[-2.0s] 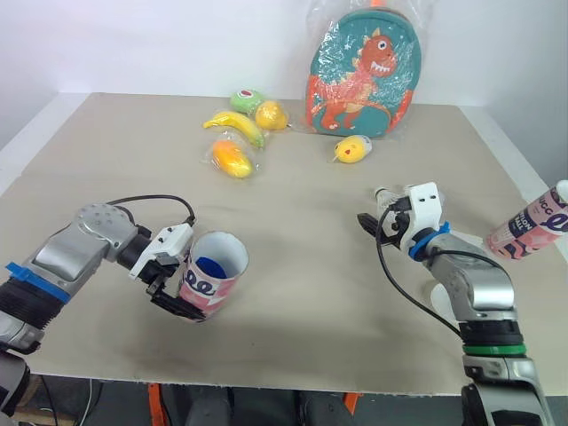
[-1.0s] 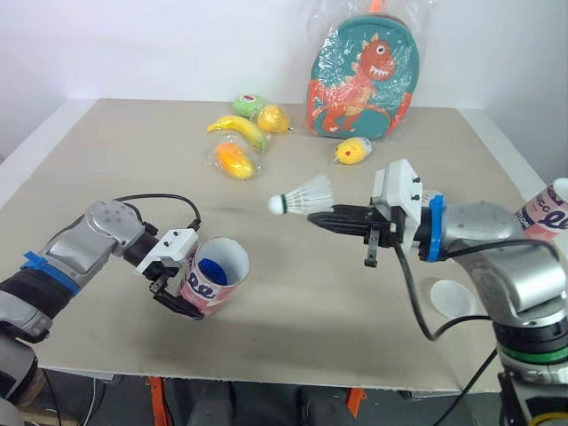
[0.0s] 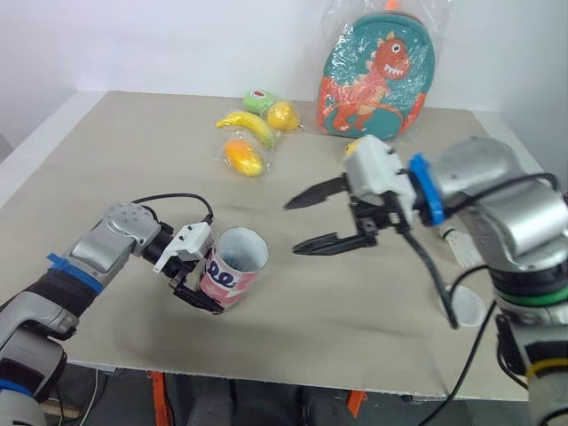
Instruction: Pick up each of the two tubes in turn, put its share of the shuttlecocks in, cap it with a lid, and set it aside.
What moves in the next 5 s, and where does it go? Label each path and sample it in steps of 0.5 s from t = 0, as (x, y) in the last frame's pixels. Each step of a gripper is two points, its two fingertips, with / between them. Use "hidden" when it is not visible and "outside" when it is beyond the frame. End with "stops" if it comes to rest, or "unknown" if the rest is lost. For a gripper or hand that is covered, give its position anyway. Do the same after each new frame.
white shuttlecock: (225, 282) (228, 283) (235, 279) (236, 278) (236, 277) (234, 276) hidden hidden hidden hidden hidden
white shuttlecock: (457, 240) (457, 240) (457, 240) (456, 239) (420, 231) (330, 212) (275, 220) (252, 251) (240, 272) stops
left gripper: (224, 311)/(236, 274) (225, 312)/(238, 276) (233, 308)/(246, 272) (235, 307)/(247, 271) (234, 306)/(247, 270) (232, 303)/(245, 268) (232, 303)/(244, 267) (233, 306)/(246, 270) stops
right gripper: (292, 250)/(283, 209) (427, 275)/(448, 254) (450, 263)/(475, 250) (441, 250)/(466, 240) (405, 239)/(427, 230) (330, 230)/(342, 219) (286, 236)/(291, 224) (317, 241)/(325, 213) (365, 230)/(384, 200) (397, 210)/(428, 196) (401, 205)/(422, 196)

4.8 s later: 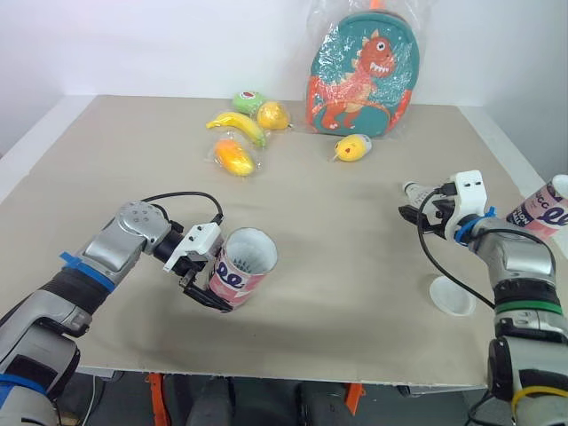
pink shuttlecock tube: (241, 268) (242, 267) (242, 267) (243, 266) (247, 266) (247, 264) (254, 264) (270, 261) (288, 257) (301, 256) (306, 260)
white shuttlecock: (423, 199) (416, 190) (357, 174) (273, 227) (248, 263) (248, 261) hidden hidden hidden (300, 255) (305, 259)
left gripper: (233, 309)/(245, 272) (233, 308)/(246, 272) (234, 308)/(247, 272) (235, 308)/(248, 272) (239, 307)/(250, 271) (240, 305)/(251, 269) (246, 305)/(256, 269) (267, 303)/(275, 267) (291, 300)/(296, 264) (308, 299)/(311, 263) (312, 302)/(315, 265)
right gripper: (399, 209)/(430, 197) (406, 201)/(412, 195) (354, 190)/(360, 184) (284, 243)/(288, 232) (285, 250)/(265, 196) (264, 224)/(263, 217) (250, 255)/(247, 249) (301, 264)/(297, 250) (367, 268)/(363, 242) (410, 271)/(407, 243) (419, 273)/(419, 256)

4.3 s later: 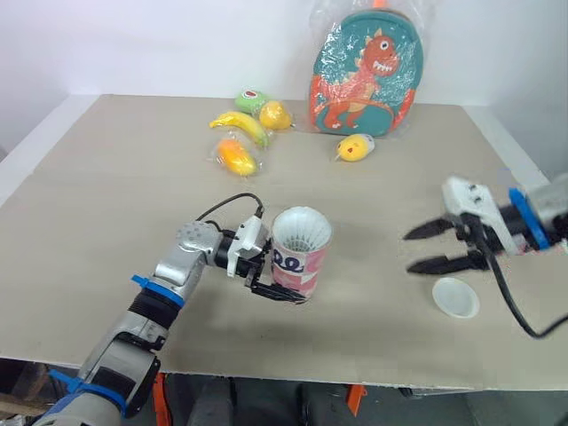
pink shuttlecock tube: (299, 255) (304, 258) (309, 262) stops
white shuttlecock: (298, 254) (303, 258) (308, 261) (310, 264) (309, 264) hidden hidden hidden hidden hidden hidden
round white plastic lid: (453, 298) (446, 294) (439, 291) (406, 272) (344, 245) (312, 237) (315, 240) (315, 242) (308, 236) (316, 238) (315, 237)
left gripper: (306, 298)/(309, 262) (310, 301)/(313, 264) (314, 303)/(318, 267) (316, 304)/(320, 268) (314, 304)/(318, 267) (311, 305)/(317, 269) stops
right gripper: (406, 270)/(402, 238) (416, 272)/(414, 250) (425, 274)/(426, 263) (398, 255)/(400, 250) (330, 224)/(329, 218) (300, 219)/(298, 213) (302, 224)/(300, 218) (302, 226)/(299, 220) (295, 221)/(292, 215) (302, 222)/(299, 216) (299, 223)/(297, 217)

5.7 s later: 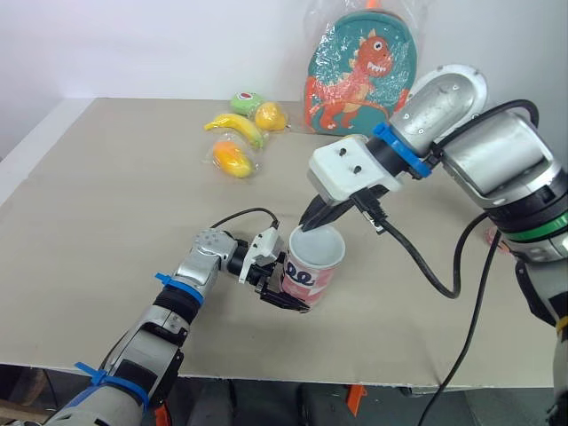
pink shuttlecock tube: (311, 267) (310, 267) (307, 267) (305, 267) (305, 271) (304, 275) (303, 279) (303, 281) (300, 279) (298, 277) (296, 275)
round white plastic lid: (317, 245) (314, 246) (311, 244) (308, 244) (308, 249) (307, 254) (307, 258) (306, 261) (303, 258) (300, 256) (297, 253)
left gripper: (309, 309)/(315, 272) (309, 309)/(315, 272) (308, 308)/(314, 271) (307, 308)/(313, 271) (305, 311)/(312, 274) (303, 315)/(311, 277) (293, 316)/(301, 277) (248, 307)/(257, 264) (243, 302)/(249, 255) (238, 296)/(242, 247) (233, 291)/(234, 239)
right gripper: (303, 230)/(299, 225) (312, 250)/(285, 201) (306, 244)/(292, 220) (304, 244)/(301, 235) (320, 264)/(315, 237) (336, 285)/(328, 240) (348, 303)/(340, 246) (343, 315)/(344, 266) (324, 309)/(328, 264) (305, 303)/(311, 262) (286, 297)/(295, 259)

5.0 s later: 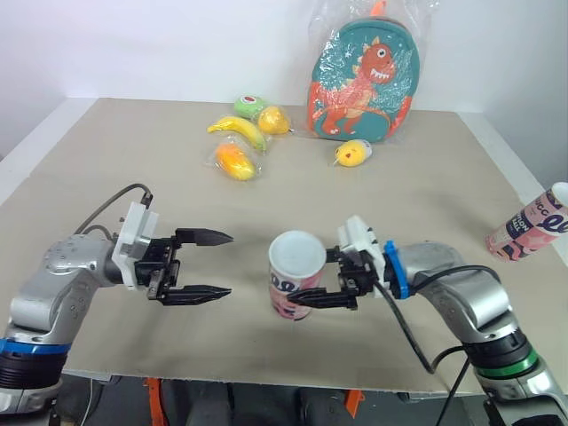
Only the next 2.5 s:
pink shuttlecock tube: (296, 275) (369, 248) (442, 222) (469, 210) (465, 209) (462, 209)
round white plastic lid: (297, 253) (380, 223) (462, 194) (493, 182) (489, 181) (487, 181)
left gripper: (233, 291)/(234, 239) (262, 271)/(261, 222) (291, 251)/(288, 206) (293, 244)/(288, 203) (277, 244)/(269, 209) (268, 245)/(257, 212)
right gripper: (286, 297)/(295, 259) (354, 260)/(374, 233) (423, 223)/(454, 207) (436, 228)/(468, 215) (412, 261)/(439, 244) (398, 281)/(422, 262)

